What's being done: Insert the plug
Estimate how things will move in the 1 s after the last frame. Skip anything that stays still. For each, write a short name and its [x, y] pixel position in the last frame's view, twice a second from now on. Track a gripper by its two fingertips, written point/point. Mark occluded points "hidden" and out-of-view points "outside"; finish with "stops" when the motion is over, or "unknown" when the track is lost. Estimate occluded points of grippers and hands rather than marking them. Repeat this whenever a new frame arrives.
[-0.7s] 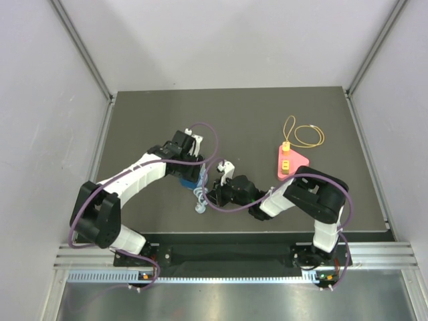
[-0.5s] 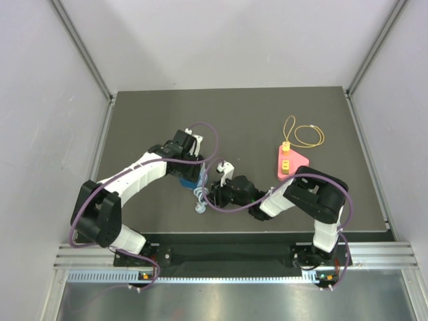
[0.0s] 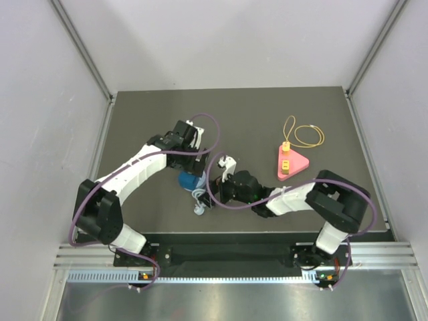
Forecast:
robot's left gripper: [180, 168]/[201, 175] [181, 144]/[203, 152] [178, 142]/[198, 153]
robot's right gripper: [199, 197]/[214, 186] [213, 183]/[232, 174] [264, 150]/[288, 148]

